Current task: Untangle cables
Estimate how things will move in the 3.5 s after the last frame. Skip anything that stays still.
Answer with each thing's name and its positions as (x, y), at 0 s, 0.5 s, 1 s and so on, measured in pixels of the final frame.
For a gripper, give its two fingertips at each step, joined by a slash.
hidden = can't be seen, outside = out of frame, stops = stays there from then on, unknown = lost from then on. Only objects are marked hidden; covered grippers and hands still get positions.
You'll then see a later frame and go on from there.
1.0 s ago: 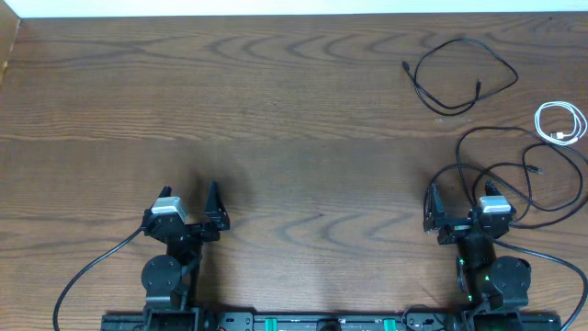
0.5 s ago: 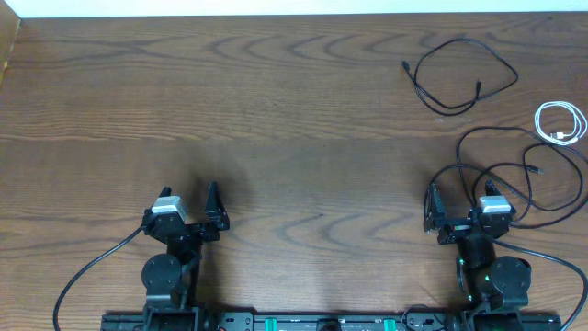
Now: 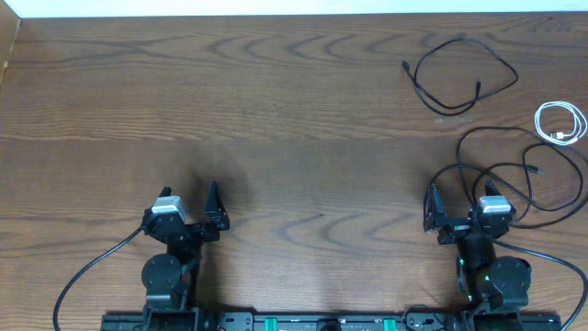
robot's right gripper: (432, 186)/(483, 182) (432, 186)/(483, 182) (429, 187)/(479, 182) (428, 187)/(478, 182) (428, 187)/(478, 182) (425, 189)/(475, 183) (420, 194)/(466, 190) (419, 195)/(466, 190)

